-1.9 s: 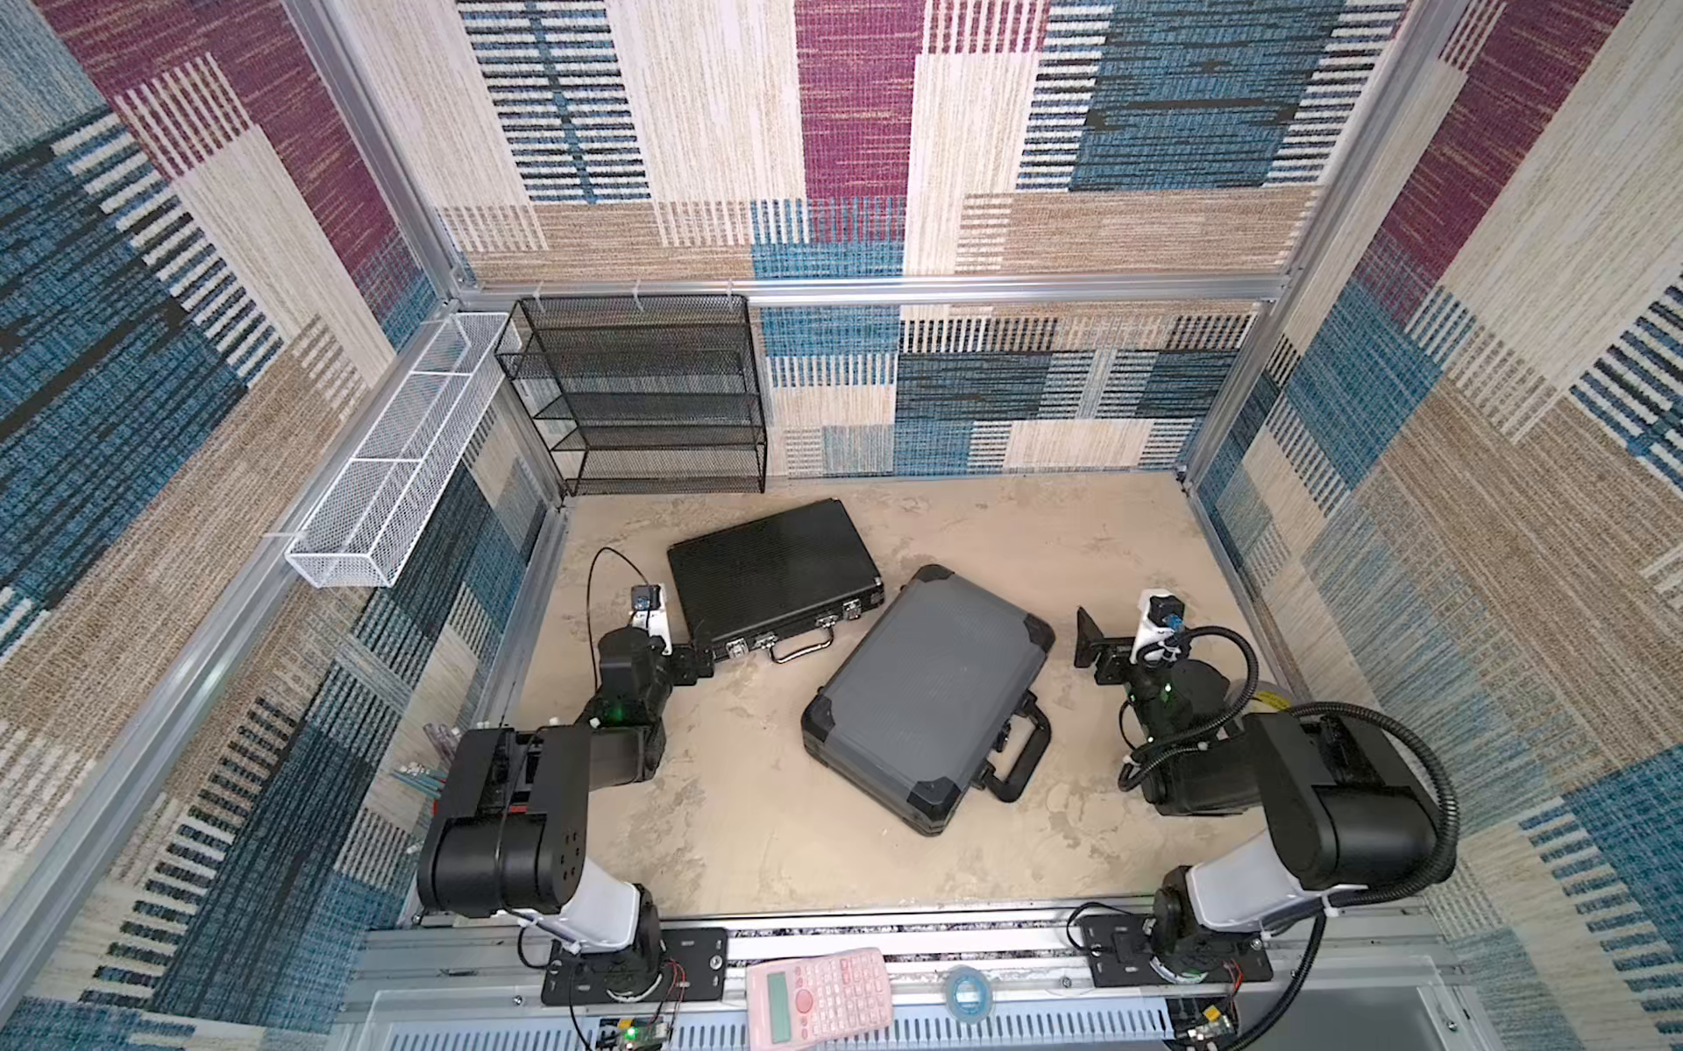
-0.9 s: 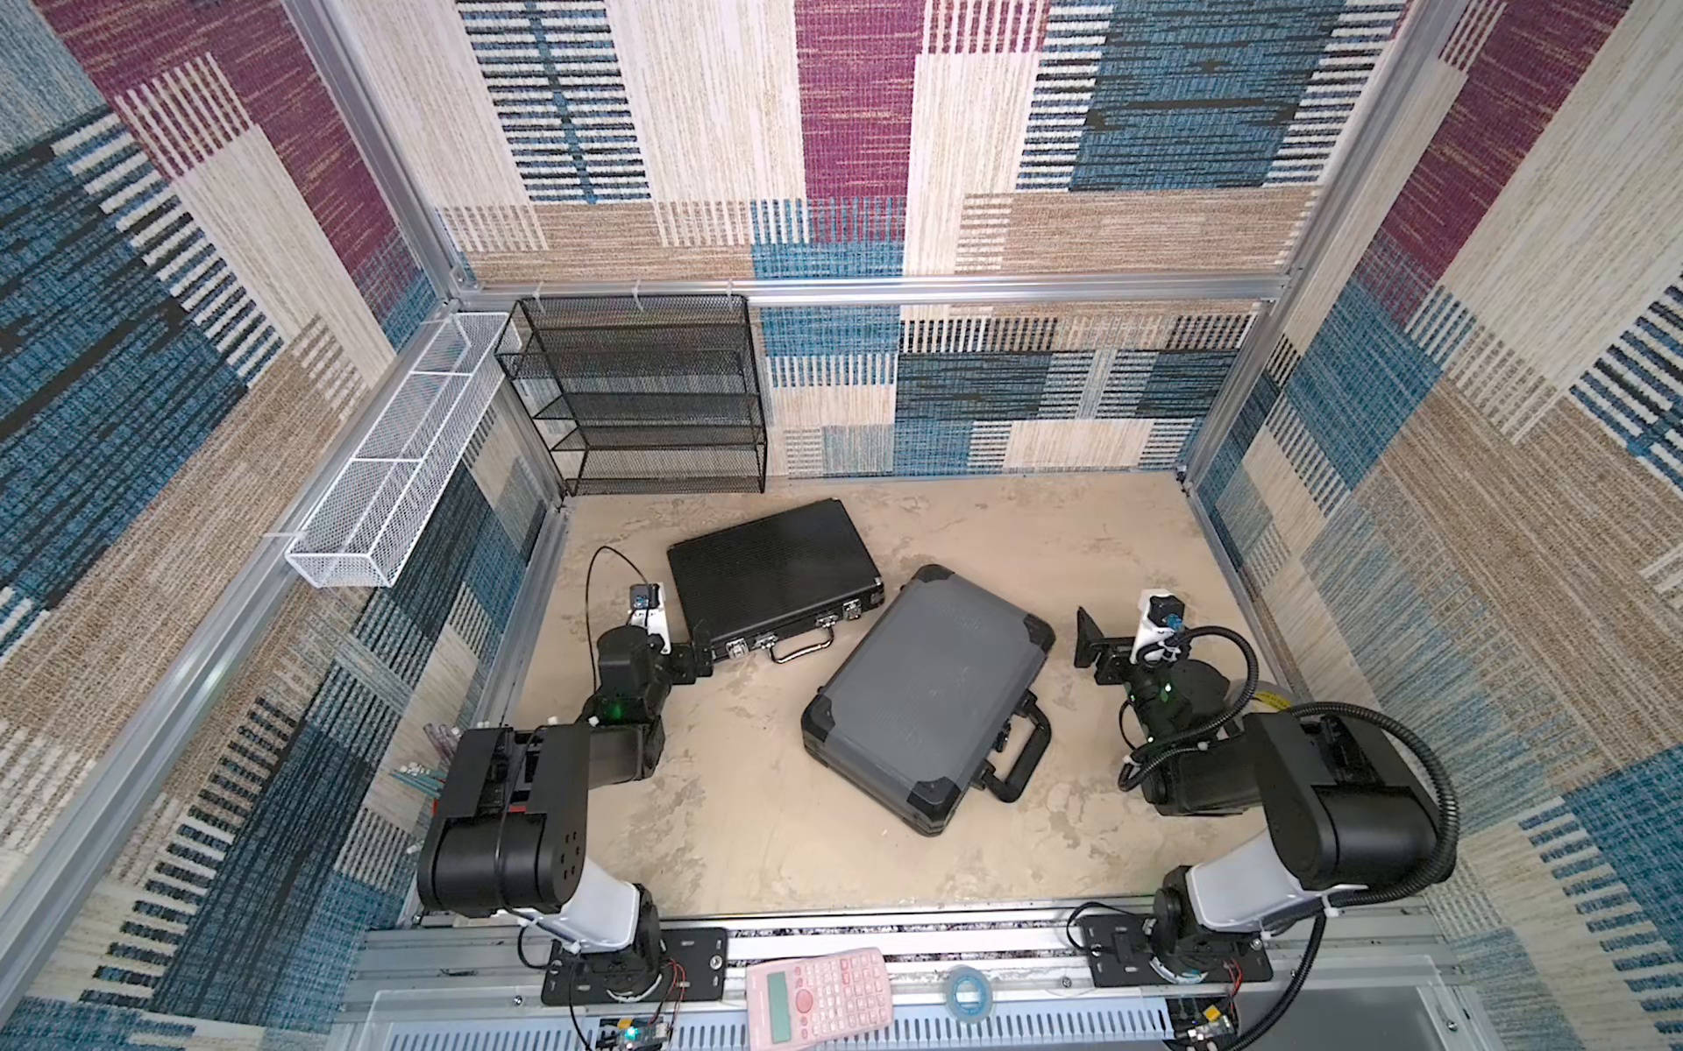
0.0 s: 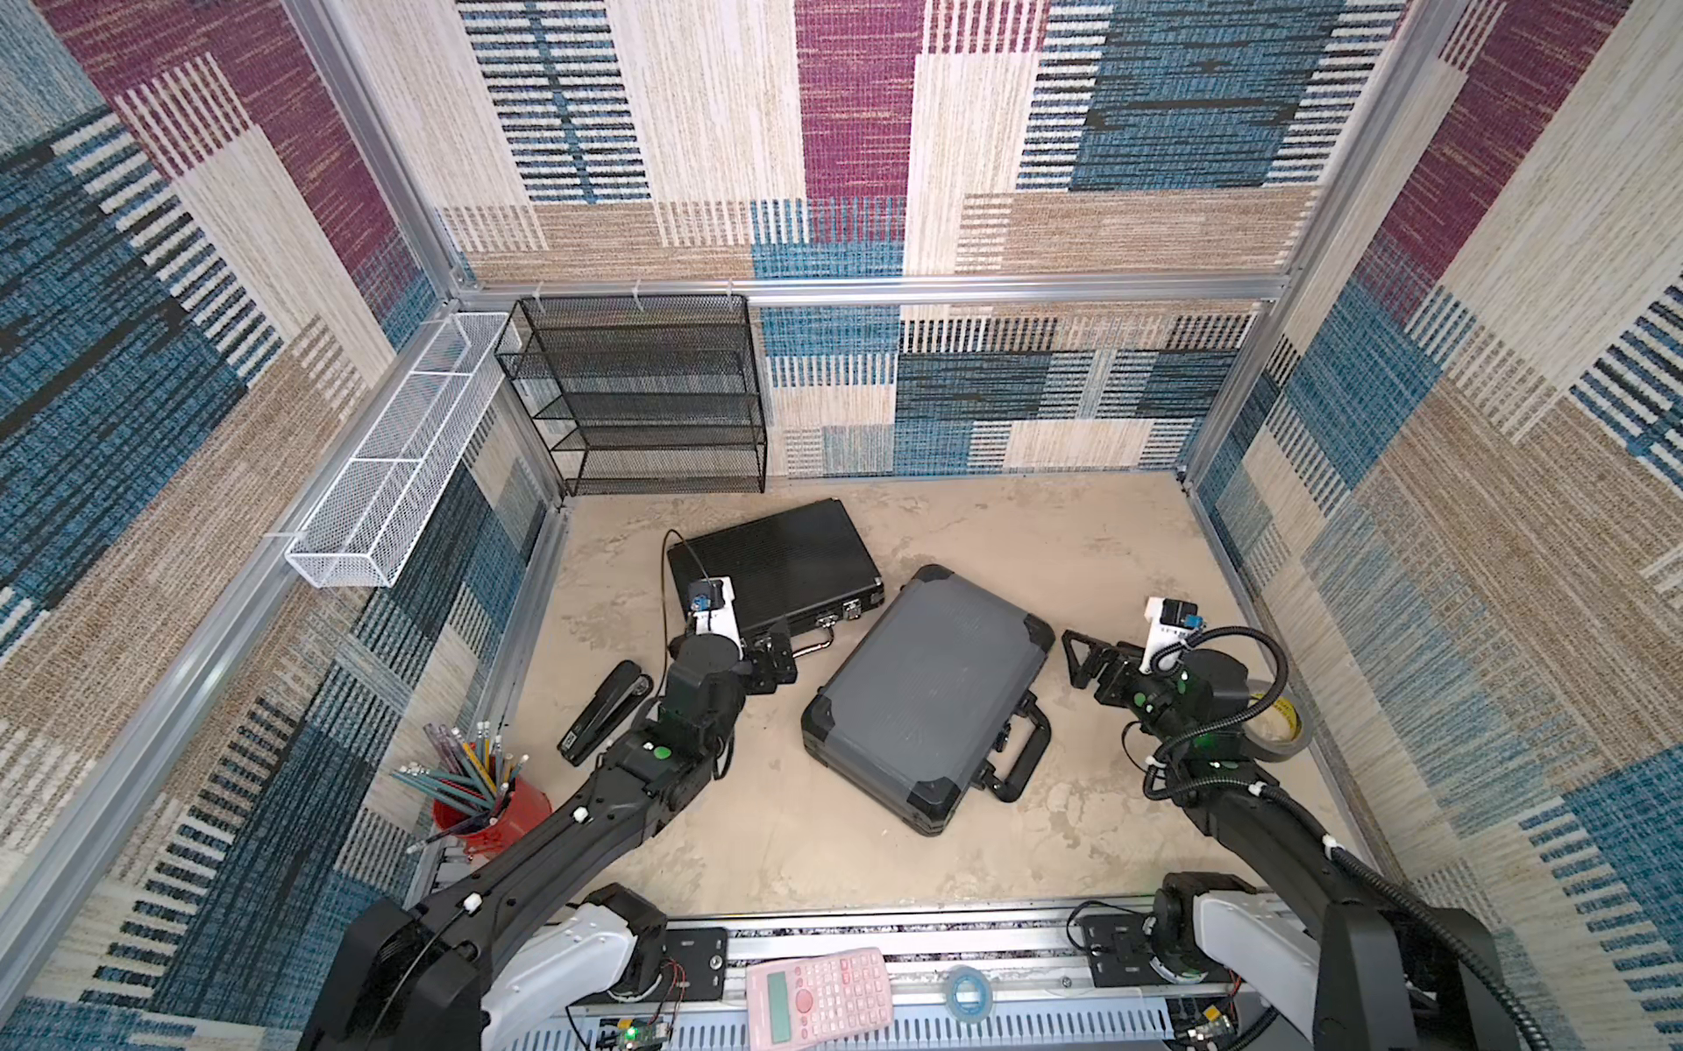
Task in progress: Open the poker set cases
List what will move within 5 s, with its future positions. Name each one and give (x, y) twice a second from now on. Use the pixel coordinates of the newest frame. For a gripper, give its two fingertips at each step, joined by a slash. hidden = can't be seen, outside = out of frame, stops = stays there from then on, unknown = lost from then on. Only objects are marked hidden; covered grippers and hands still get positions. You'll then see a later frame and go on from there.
grey poker case with black corners: (928, 699) (928, 699) (931, 697) (933, 695) (952, 683) (981, 666) (1009, 652) (1030, 638) (1036, 636) (1042, 627) (1054, 619)
robot's left gripper: (716, 627)/(786, 621) (788, 715)/(859, 707) (804, 732)/(873, 716) (813, 741)/(879, 719) (840, 720)/(903, 697) (857, 693)/(916, 670) (889, 658)/(947, 641) (914, 619)/(971, 608) (908, 647)/(966, 639) (928, 632)/(982, 622) (940, 612)/(991, 603)
robot's right gripper: (1066, 635)/(1116, 646) (1047, 657)/(1086, 665) (1055, 623)/(1091, 631) (1045, 613)/(1075, 618) (1044, 614)/(1073, 620) (1062, 614)/(1094, 624) (1096, 622)/(1134, 640) (1117, 629)/(1157, 653) (1120, 635)/(1163, 663) (1118, 637)/(1161, 664) (1107, 648)/(1146, 674)

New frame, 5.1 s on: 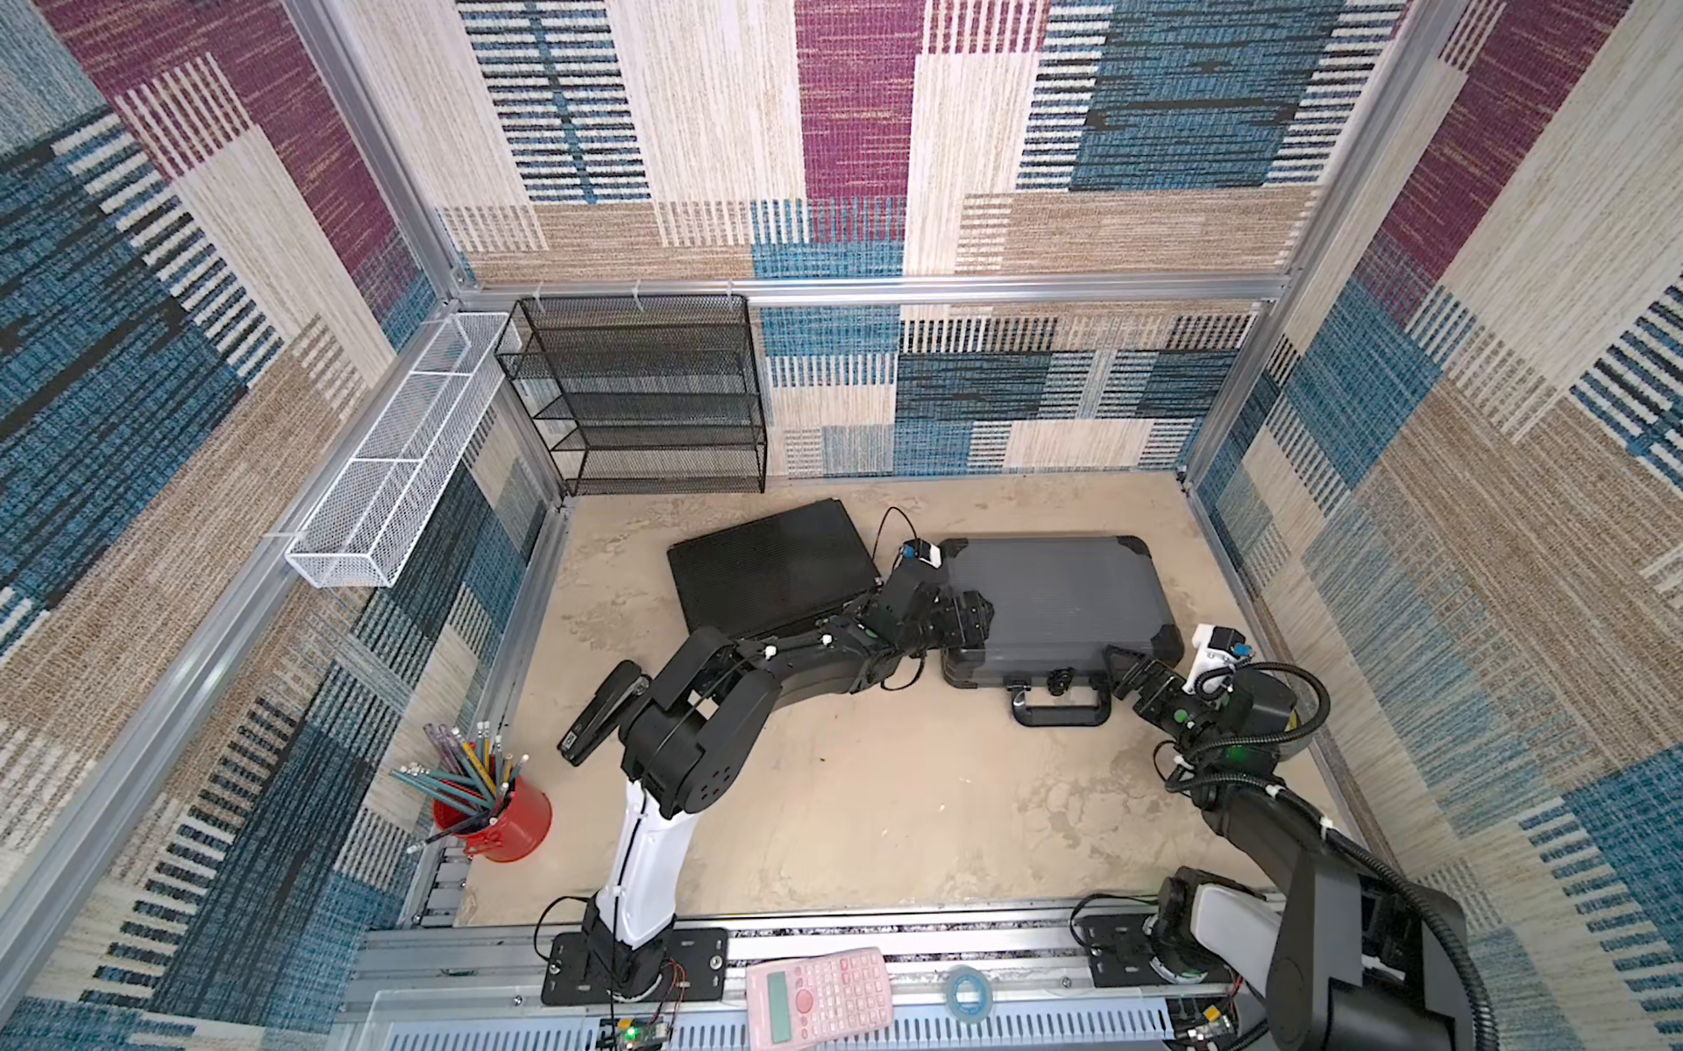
robot's left gripper: (940, 616)/(993, 608) (915, 611)/(973, 603) (931, 655)/(992, 653) (940, 666)/(1000, 662) (950, 667)/(1009, 660) (944, 651)/(998, 639) (964, 691)/(1013, 678) (980, 699)/(1023, 683) (977, 700)/(1021, 684) (985, 705)/(1026, 686) (1001, 691)/(1028, 671)
robot's right gripper: (1107, 649)/(1145, 675) (1099, 672)/(1132, 698) (1088, 684)/(1111, 709) (1090, 677)/(1119, 705) (1083, 686)/(1108, 715) (1079, 691)/(1099, 718) (1076, 689)/(1093, 715) (1083, 677)/(1107, 705) (1079, 679)/(1101, 710) (1076, 675)/(1094, 704) (1068, 675)/(1084, 703)

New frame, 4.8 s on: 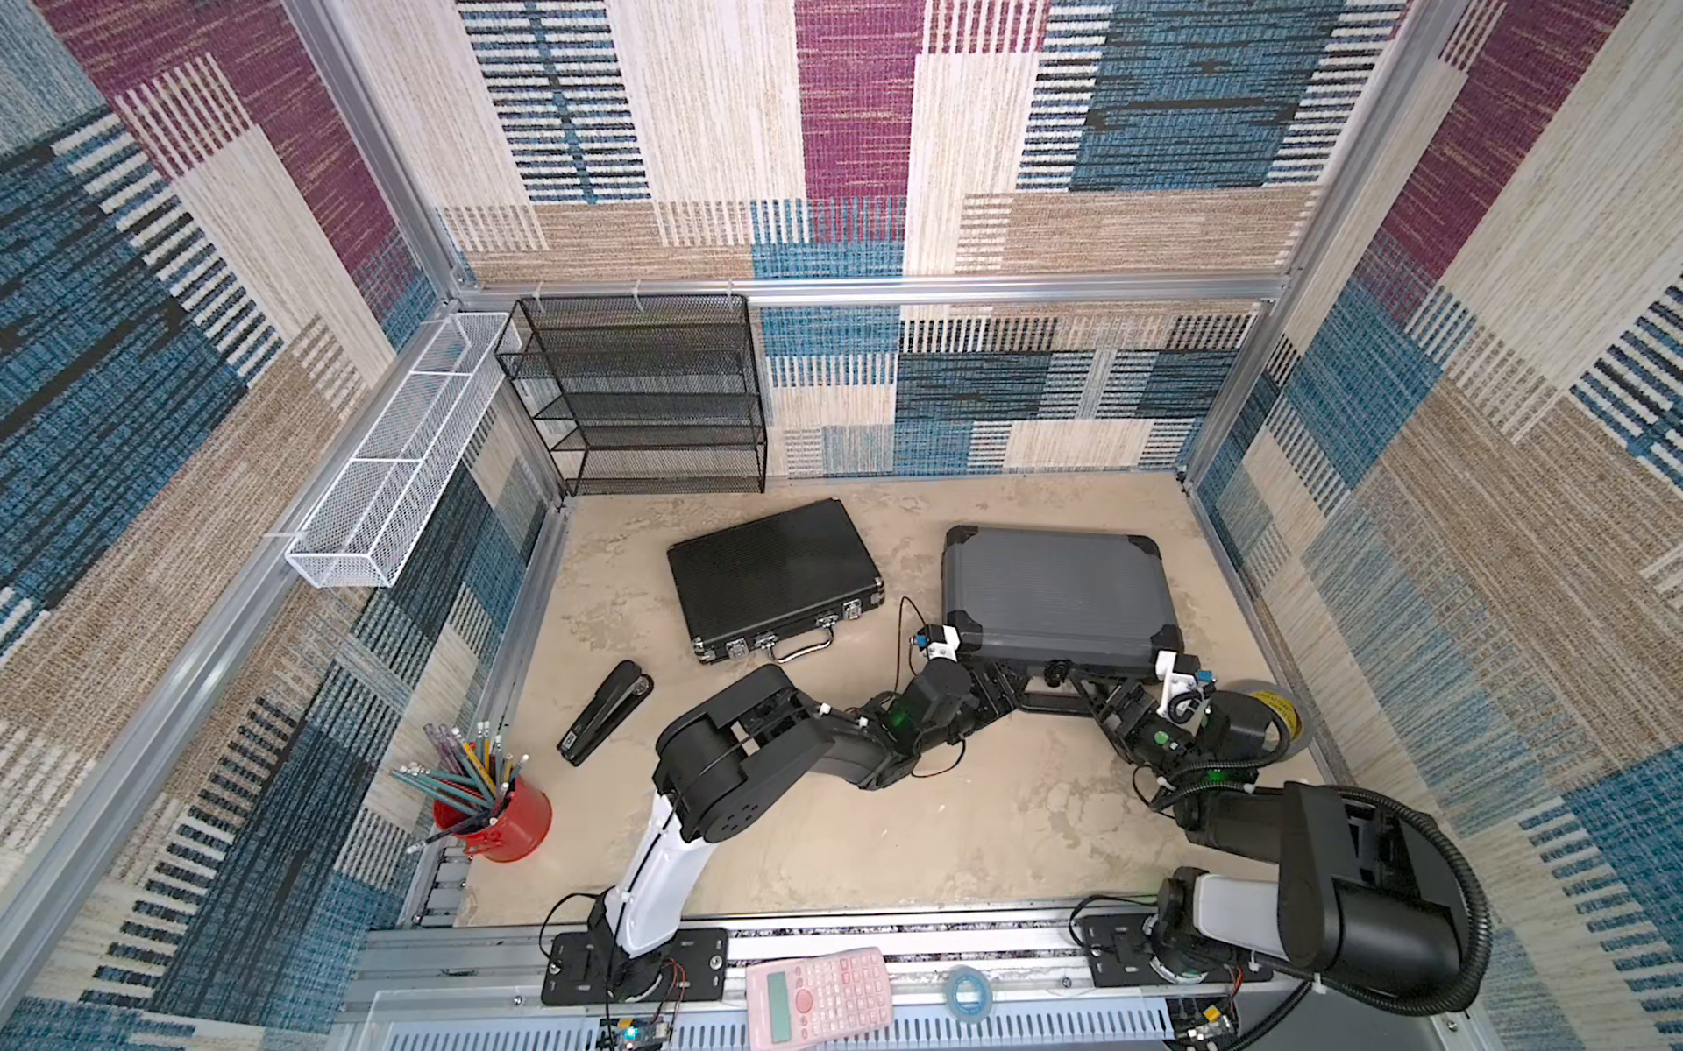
robot's left gripper: (996, 695)/(1029, 675) (1018, 712)/(1041, 691) (1020, 725)/(1041, 702) (1021, 716)/(1041, 694) (1029, 706)/(1046, 687) (1032, 705)/(1049, 688) (1037, 708)/(1050, 690) (1037, 701)/(1048, 684) (1040, 692)/(1049, 679) (1043, 684)/(1046, 677) (1038, 671)/(1042, 663)

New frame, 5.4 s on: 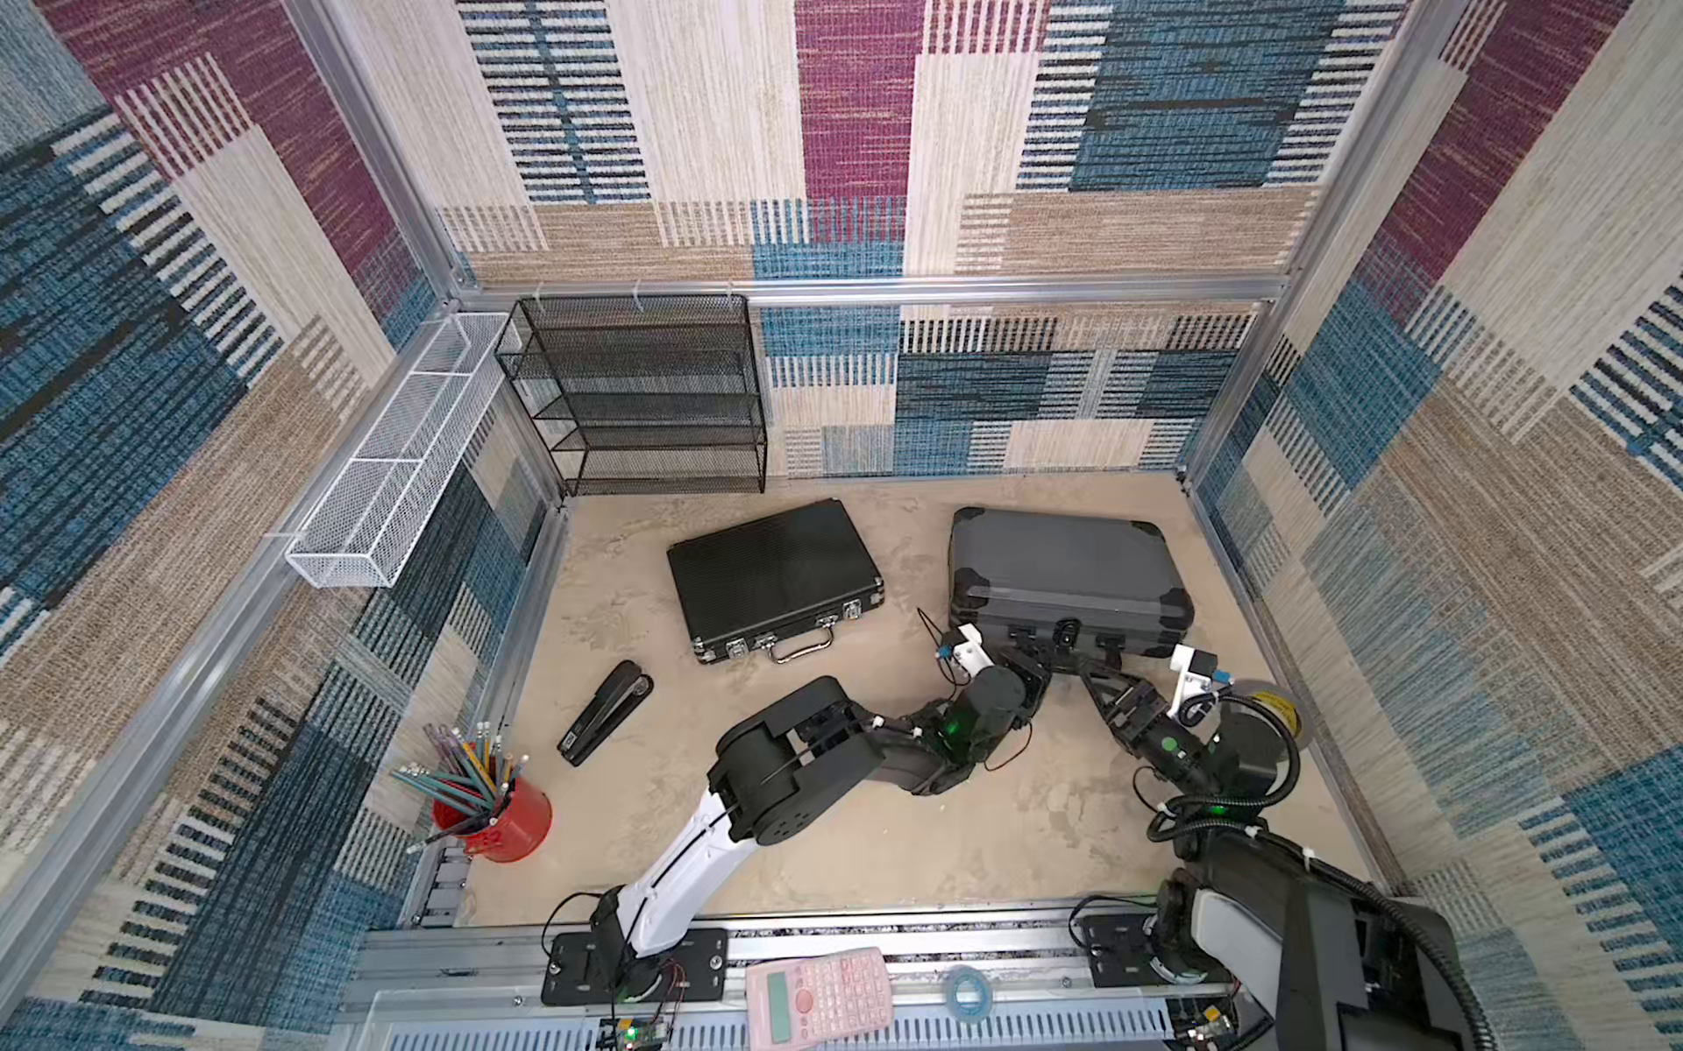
robot's right gripper: (1081, 665)/(1092, 686) (1082, 649)/(1088, 670) (1080, 643)/(1085, 666) (1074, 635)/(1077, 657) (1072, 628)/(1075, 650) (1067, 637)/(1076, 659) (1069, 631)/(1075, 653) (1076, 624)/(1076, 650) (1080, 622)/(1074, 649) (1070, 631)/(1083, 660) (1077, 645)/(1107, 677)

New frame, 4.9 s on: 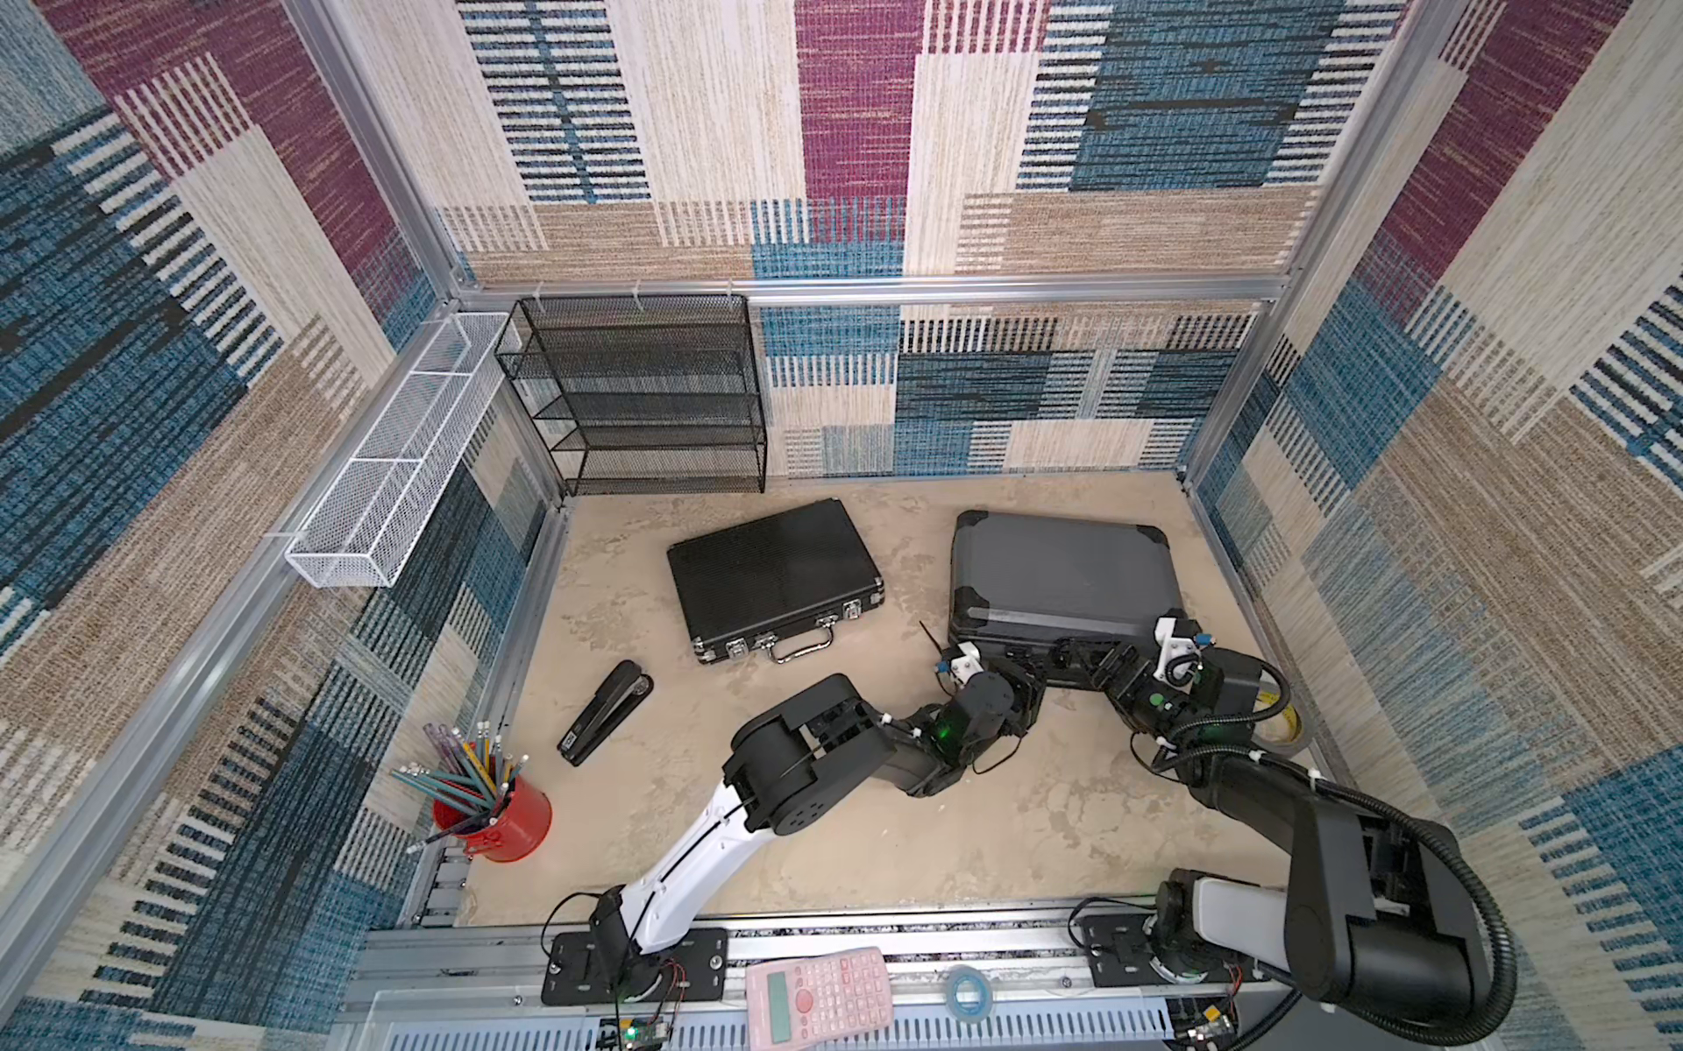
robot's left gripper: (1047, 662)/(1048, 653) (1044, 668)/(1045, 659) (1052, 681)/(1054, 659) (1055, 700)/(1058, 662) (1049, 720)/(1062, 672) (1035, 712)/(1056, 668) (1002, 667)/(1043, 633) (954, 624)/(1016, 611) (933, 608)/(996, 604) (934, 614)/(987, 615) (926, 625)/(977, 628)
robot's right gripper: (1074, 643)/(1100, 676) (1091, 641)/(1125, 671) (1099, 640)/(1134, 670) (1104, 640)/(1140, 671) (1108, 635)/(1145, 663) (1103, 640)/(1141, 663) (1096, 645)/(1131, 663) (1090, 647)/(1123, 662) (1081, 651)/(1110, 663) (1067, 651)/(1096, 663) (1055, 648)/(1086, 661)

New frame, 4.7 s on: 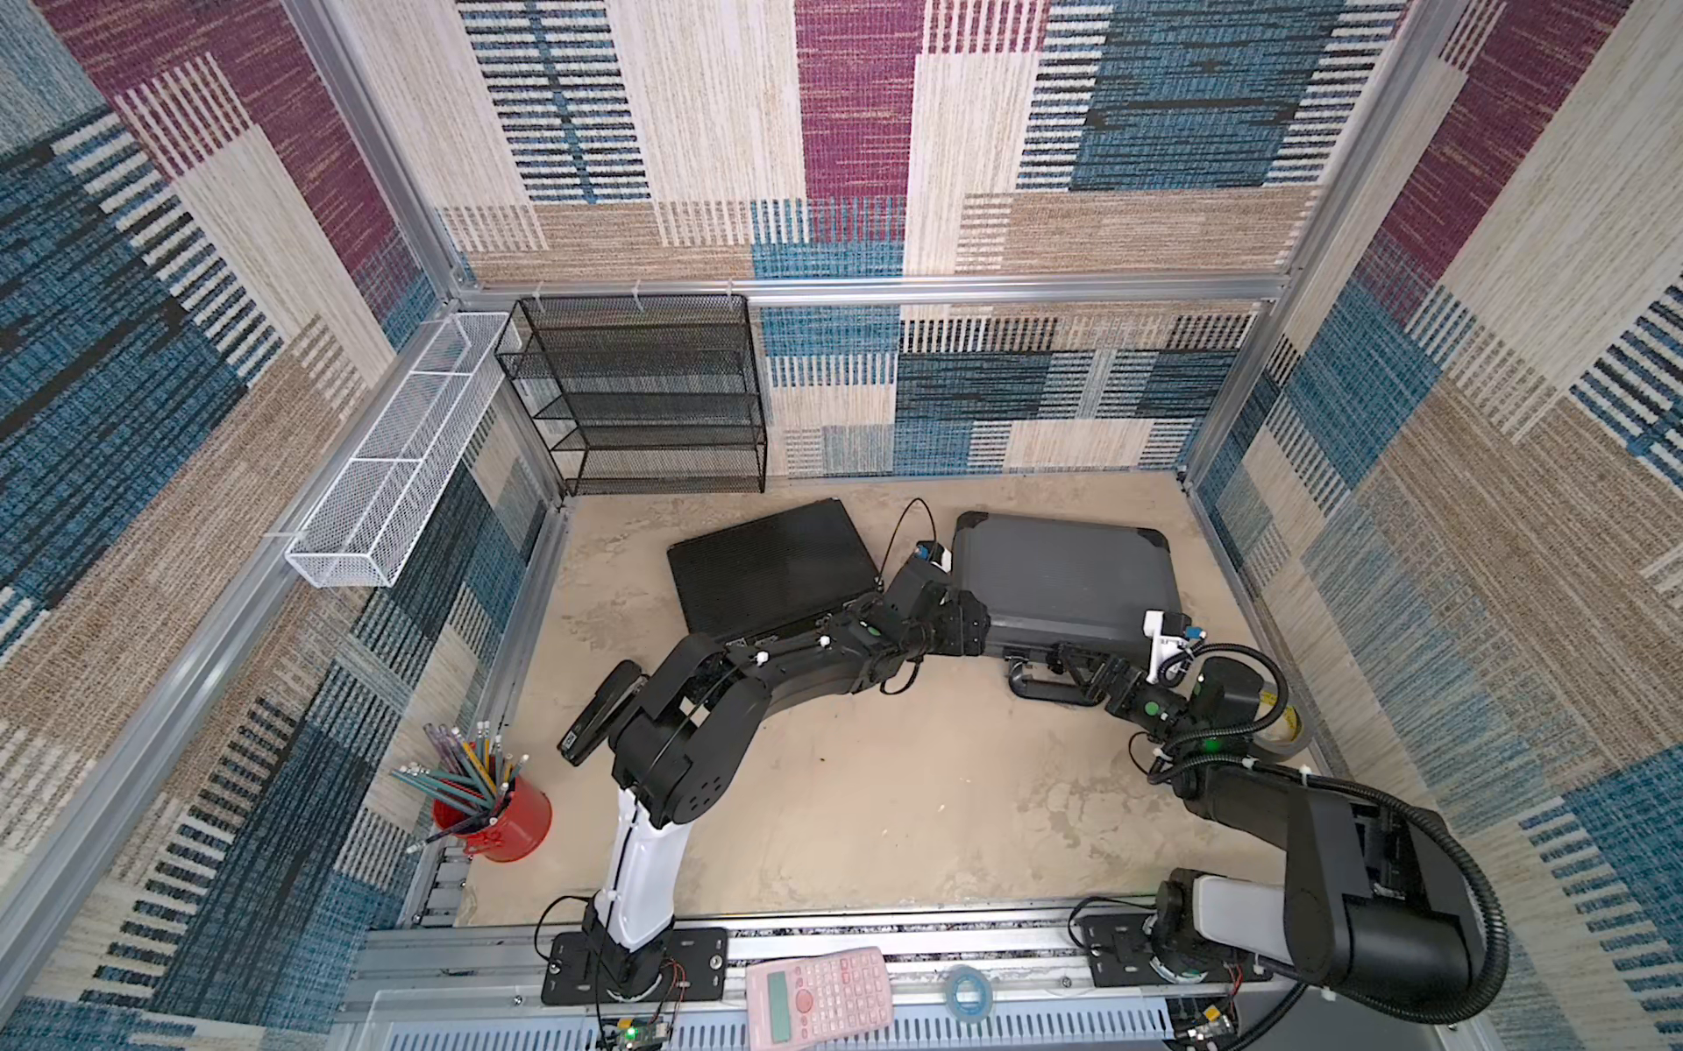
robot's left gripper: (934, 617)/(986, 619) (906, 636)/(954, 639) (907, 615)/(960, 617) (932, 593)/(988, 595) stops

